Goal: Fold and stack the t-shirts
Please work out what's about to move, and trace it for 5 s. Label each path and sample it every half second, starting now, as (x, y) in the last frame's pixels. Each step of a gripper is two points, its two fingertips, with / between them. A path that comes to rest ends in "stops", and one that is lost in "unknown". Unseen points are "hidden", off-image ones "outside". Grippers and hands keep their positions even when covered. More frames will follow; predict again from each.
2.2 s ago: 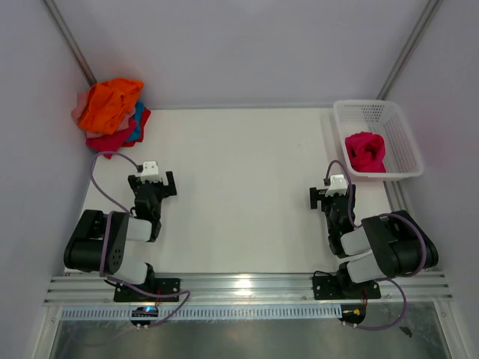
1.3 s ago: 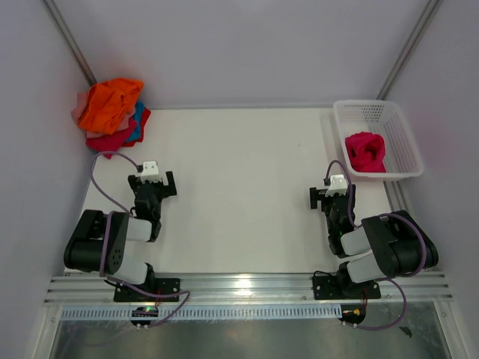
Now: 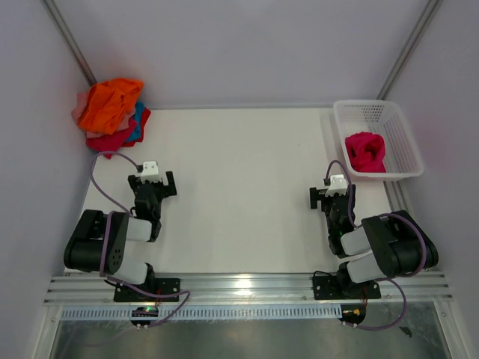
robot's left gripper: (144, 179)/(169, 176) (144, 179)/(169, 176) (146, 179)/(167, 176) (144, 179)/(169, 176) (149, 159)/(175, 160) (175, 161)/(196, 170) (179, 166)/(198, 176) (185, 166)/(202, 176) (186, 174)/(203, 182) (188, 174)/(204, 182) (201, 165)/(216, 173)
robot's right gripper: (317, 189)/(342, 187) (317, 189)/(342, 187) (317, 189)/(341, 187) (317, 189)/(342, 187) (316, 189)/(341, 187) (316, 188)/(341, 185) (308, 183)/(333, 176) (305, 182)/(330, 173) (313, 168)/(339, 163) (306, 157)/(331, 149) (309, 153)/(332, 147)

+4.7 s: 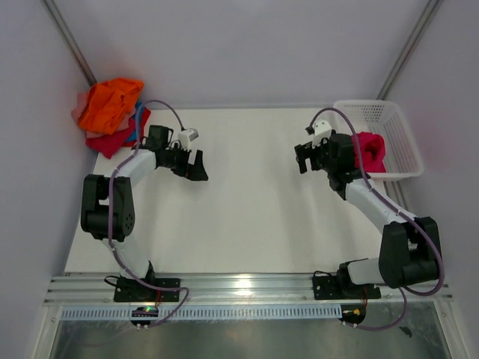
robot's left gripper: (193, 172)/(208, 178) (208, 167)/(223, 178) (209, 169)/(224, 182) (206, 175)/(221, 189) stops
robot's right gripper: (298, 158)/(319, 148) (325, 146)/(350, 141) (364, 103)/(390, 102) (395, 129)/(419, 133) (370, 142)/(392, 146) (341, 138)/(354, 137) (338, 149)/(351, 147) (358, 146)/(374, 145) (373, 147)/(392, 144) (363, 158)/(367, 157) (363, 153)/(363, 153)

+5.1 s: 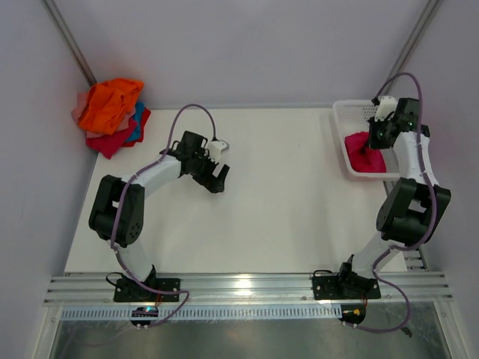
crimson t-shirt: (365, 152) (358, 116) (296, 151) (301, 170) (295, 170) (263, 179) (254, 182) stops
robot's left gripper: (208, 178)/(223, 190) (208, 177)/(224, 190) (208, 179)/(224, 191) (207, 180)/(223, 192) (204, 176)/(222, 187) (204, 176)/(222, 187) (204, 176)/(221, 188) (212, 176)/(212, 176) (205, 159)/(222, 170) (213, 168)/(228, 178) (214, 169)/(228, 179)
robot's right gripper: (367, 144)/(367, 144) (374, 77)/(375, 77) (325, 110)/(325, 110) (298, 162)/(298, 162) (296, 136)/(296, 136) (241, 158)/(248, 147) (264, 169)/(277, 152) (292, 181)/(306, 166) (286, 193)/(300, 179) (275, 200)/(281, 193) (272, 194)/(272, 194)

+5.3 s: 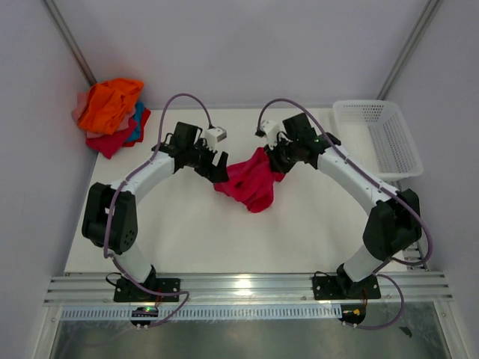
crimson t-shirt: (251, 180) (270, 135) (248, 157) (241, 179) (246, 181) (253, 183) (255, 184) (257, 182) (259, 178) (261, 173) (223, 140)
robot's left gripper: (214, 169)/(228, 179) (214, 169)/(228, 179) (214, 171)/(228, 181) (224, 180)/(224, 180) (220, 179)/(220, 179) (210, 176)/(226, 185) (210, 176)/(225, 186) (227, 180)/(240, 196) (244, 198)/(253, 217) (239, 193)/(240, 193) (227, 125)/(227, 126)
robot's right gripper: (271, 169)/(271, 169) (282, 94)/(282, 93) (245, 123)/(245, 123) (248, 133)/(248, 133) (276, 115)/(276, 115) (279, 129)/(299, 110) (285, 145)/(304, 129) (299, 160)/(319, 147) (299, 166)/(319, 155) stops

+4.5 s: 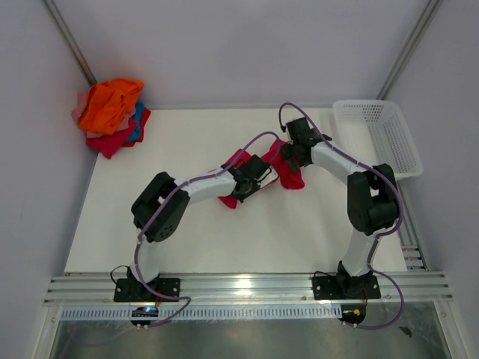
crimson t-shirt: (261, 173) (219, 137) (208, 125) (253, 162) (260, 177) (260, 177) (260, 176) (260, 174) (253, 156) (247, 138) (254, 122)
robot's left gripper: (239, 192)/(239, 193) (225, 116)/(226, 117) (203, 75)/(203, 75) (212, 110)/(234, 130) (211, 138)/(230, 158) (221, 171)/(236, 191) (228, 181)/(246, 194) (238, 188)/(238, 188) (223, 117)/(223, 117) (198, 97)/(198, 98) (183, 90)/(183, 90)
robot's right gripper: (298, 167)/(319, 155) (299, 164)/(319, 154) (290, 167)/(310, 156) (288, 169)/(307, 158) (283, 174)/(302, 162) (285, 202)/(298, 183) (283, 196)/(297, 178) (292, 188)/(293, 187) (299, 166)/(299, 166) (310, 128)/(310, 128) (326, 85)/(326, 85)

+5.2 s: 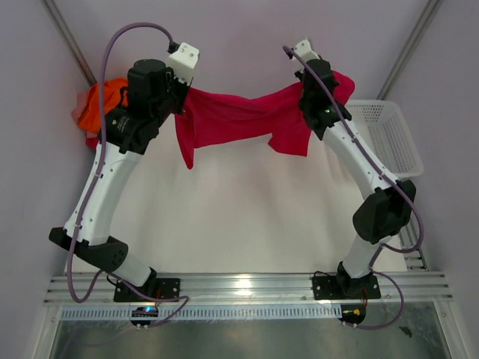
crimson t-shirt: (256, 116) (250, 142) (253, 144) (245, 114) (245, 154) (249, 173) (251, 179) stops
robot's left gripper: (181, 89)/(181, 89) (174, 101)/(174, 101) (183, 108)/(183, 108) (166, 75)/(166, 75) (159, 127)/(168, 130) (166, 146)/(189, 158) (172, 142)/(195, 151) (176, 142)/(199, 149) (180, 146)/(201, 151) (175, 136)/(196, 141) (154, 132)/(175, 131)
robot's right gripper: (329, 71)/(329, 71) (327, 97)/(327, 97) (323, 91)/(323, 91) (312, 72)/(312, 72) (312, 152)/(313, 151) (291, 187)/(305, 167) (292, 159)/(310, 143) (287, 151)/(305, 136) (282, 154)/(298, 138) (281, 153)/(297, 138) (284, 150)/(302, 136)

